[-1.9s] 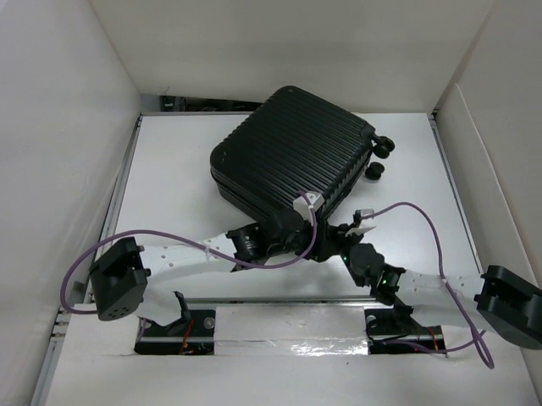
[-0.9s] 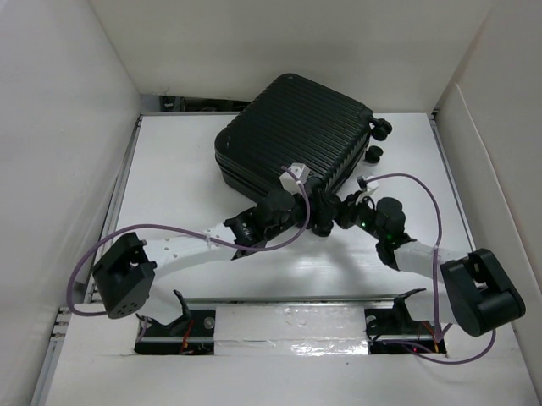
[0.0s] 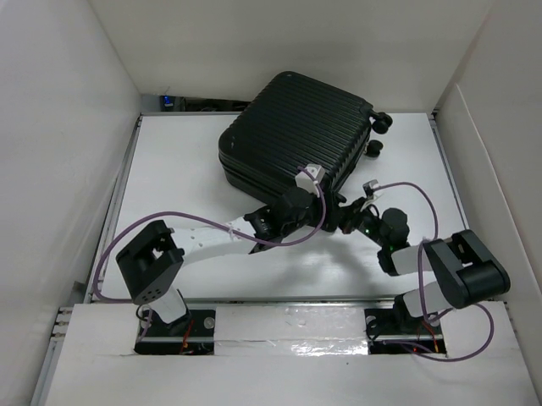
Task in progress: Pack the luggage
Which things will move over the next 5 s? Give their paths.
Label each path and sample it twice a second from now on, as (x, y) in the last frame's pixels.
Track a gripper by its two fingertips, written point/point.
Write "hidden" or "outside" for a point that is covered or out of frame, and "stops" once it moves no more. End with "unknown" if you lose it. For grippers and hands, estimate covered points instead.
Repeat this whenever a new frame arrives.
black ribbed hard-shell suitcase: (299, 142) (302, 140) (298, 131) (297, 154) (298, 162) (298, 164) (298, 165) (291, 163) stops
robot's left gripper: (326, 206)/(343, 210) (337, 201)/(354, 205) (317, 195)/(341, 200) (181, 109)/(199, 93) (201, 157)/(218, 144) (208, 149)/(225, 137) (221, 160)/(236, 147) (212, 189)/(226, 176) (208, 190)/(214, 184) (217, 208)/(224, 201) (219, 206)/(227, 199)
robot's right gripper: (326, 209)/(326, 209) (319, 222)/(319, 222) (301, 213)/(301, 213) (296, 236)/(296, 236) (293, 260)/(310, 248) (376, 186)/(376, 186) (362, 183)/(362, 183) (342, 146)/(344, 146) (379, 148)/(379, 148) (351, 213)/(355, 212) (347, 208)/(354, 206)

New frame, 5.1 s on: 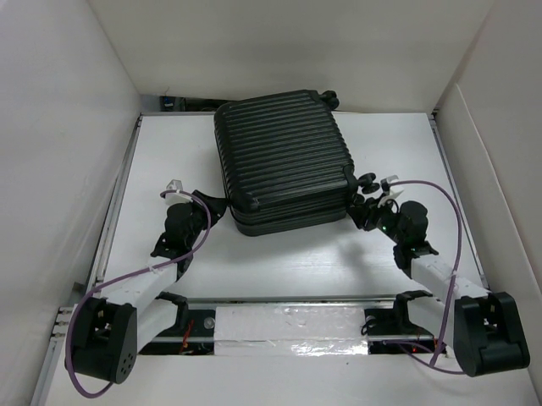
black ribbed hard-shell suitcase: (288, 162) (287, 160) (294, 161) (304, 163) (314, 174) (315, 178) (324, 172) (325, 172) (333, 178) (340, 183) (339, 183)
robot's left gripper: (219, 206)/(227, 199) (222, 205)/(229, 199) (244, 213)/(252, 208) (253, 214)/(266, 209) (238, 208)/(254, 202) (242, 207)/(252, 203) (257, 197)/(260, 196) (265, 201)/(268, 200) (269, 209)/(271, 208) (258, 210)/(272, 205) (259, 210)/(272, 206)
robot's right gripper: (346, 207)/(353, 205) (344, 205)/(344, 205) (299, 225)/(299, 225) (280, 236)/(280, 236) (302, 252)/(302, 252) (313, 256)/(313, 256) (319, 245)/(319, 245) (326, 243)/(326, 243) (292, 258)/(293, 256) (332, 213)/(332, 213) (412, 125)/(430, 130)

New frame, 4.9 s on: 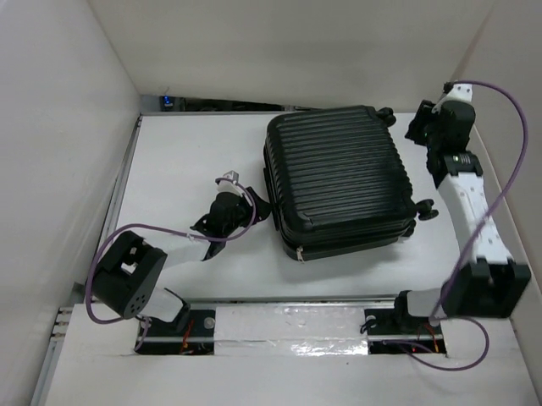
black ribbed hard-shell suitcase: (340, 183) (339, 183) (331, 182) (298, 176) (301, 169) (303, 165) stops
robot's left gripper: (259, 210)/(272, 206) (260, 210)/(273, 207) (264, 213)/(276, 210) (276, 236)/(286, 235) (292, 237)/(305, 237) (292, 225)/(304, 224) (267, 225)/(279, 222) (269, 226)/(282, 223) (271, 228)/(285, 225) (274, 229)/(288, 225) (275, 225)/(290, 222)
robot's right gripper: (413, 123)/(426, 127) (391, 134)/(407, 140) (362, 128)/(376, 131) (289, 112)/(302, 109) (290, 101)/(303, 92) (353, 213)/(354, 213) (352, 226)/(362, 225) (350, 228)/(362, 227) (349, 227)/(357, 226) stops

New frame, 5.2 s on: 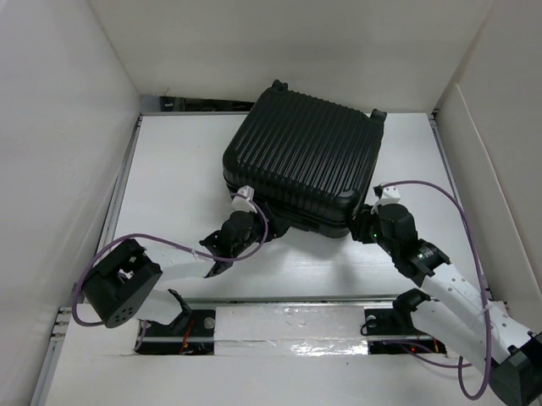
black ribbed hard-shell suitcase: (302, 162) (302, 162) (302, 163) (314, 161) (321, 159) (322, 159) (321, 159) (315, 161) (288, 171) (275, 174) (283, 173)
robot's left gripper: (276, 224)/(291, 221) (276, 225)/(291, 221) (281, 224)/(295, 220) (292, 224)/(305, 221) (259, 214)/(276, 208) (223, 124)/(236, 109) (230, 126)/(246, 114) (228, 152)/(243, 140) (201, 198)/(213, 183) (204, 210)/(216, 198) (207, 208)/(214, 201)
robot's right gripper: (350, 222)/(358, 222) (355, 222)/(357, 222) (338, 234)/(339, 233) (310, 240)/(311, 239) (278, 239)/(295, 231) (357, 204)/(357, 204) (385, 205)/(385, 205) (372, 193)/(372, 193) (347, 169)/(347, 169) (337, 125)/(354, 127) (345, 206)/(345, 206)

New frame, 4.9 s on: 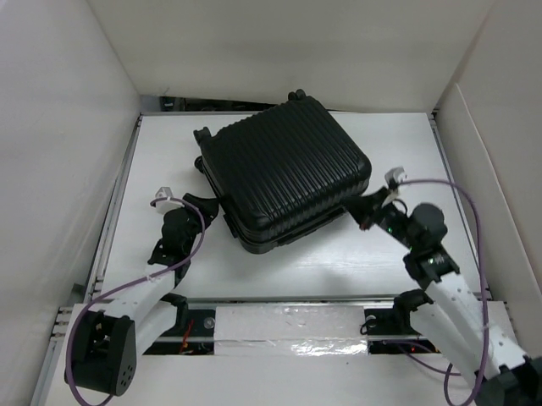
black ribbed hard-shell suitcase: (283, 173) (283, 173) (285, 173) (285, 172) (285, 172) (284, 170) (283, 167) (285, 163) (290, 164) (299, 165) (301, 184)
robot's left gripper: (207, 209)/(216, 199) (216, 214)/(220, 211) (226, 225)/(234, 219) (229, 226)/(237, 221) (230, 227)/(238, 222) (232, 226)/(240, 222) (252, 241)/(259, 239) (263, 237)/(270, 235) (274, 240)/(281, 238) (248, 225)/(265, 219) (195, 161)/(208, 141)
robot's right gripper: (343, 196)/(343, 196) (356, 214)/(361, 213) (358, 199)/(366, 198) (360, 191)/(362, 191) (359, 190)/(366, 188) (358, 185)/(358, 185) (350, 187)/(350, 187) (305, 230)/(305, 230) (274, 242)/(274, 242) (290, 247)/(290, 247) (288, 270)/(288, 270)

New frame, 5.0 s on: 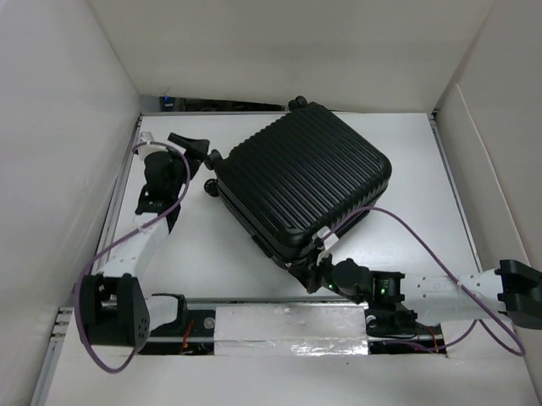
black ribbed hard-shell suitcase: (301, 184) (301, 184) (304, 184) (286, 183) (276, 172) (298, 168) (323, 164) (329, 165) stops
robot's left gripper: (195, 161)/(208, 141) (211, 165)/(224, 145) (223, 157)/(229, 142) (200, 176)/(206, 164) (211, 203)/(219, 195) (250, 211)/(261, 207) (287, 209)/(300, 206) (227, 168)/(245, 157) (218, 155)/(240, 153) (233, 131)/(253, 140) (245, 136)/(259, 141)
robot's right gripper: (288, 270)/(288, 270) (286, 270)/(286, 270) (286, 270)/(286, 270) (304, 260)/(304, 260) (289, 239)/(289, 239) (271, 248)/(271, 248) (291, 239)/(291, 239) (313, 240)/(313, 240) stops

